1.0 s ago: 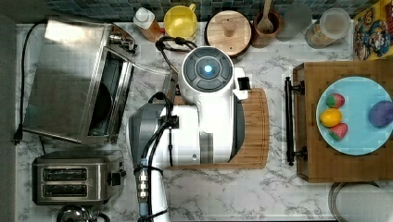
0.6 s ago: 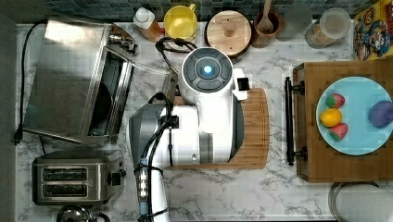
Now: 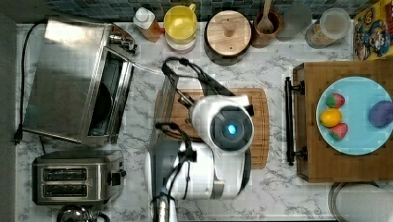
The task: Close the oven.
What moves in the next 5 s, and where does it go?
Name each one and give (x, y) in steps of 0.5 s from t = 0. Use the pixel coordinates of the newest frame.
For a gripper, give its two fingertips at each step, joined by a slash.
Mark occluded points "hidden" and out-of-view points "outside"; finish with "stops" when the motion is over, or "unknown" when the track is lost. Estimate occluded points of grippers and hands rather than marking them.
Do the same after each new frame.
glass toaster oven door: (146, 108) (146, 108) (146, 108) (146, 108) (146, 108) (146, 108) (146, 108) (145, 107) (143, 106) (142, 106) (135, 104)
gripper: (201, 108)/(196, 105) (202, 123)/(197, 121) (190, 123)/(186, 121) (184, 126)/(180, 124) (176, 116)/(172, 114) (173, 114)/(169, 112) (174, 116)/(171, 114) (171, 112)/(168, 110) (169, 111)/(165, 109) (165, 108)/(160, 107) (149, 103)/(144, 103)

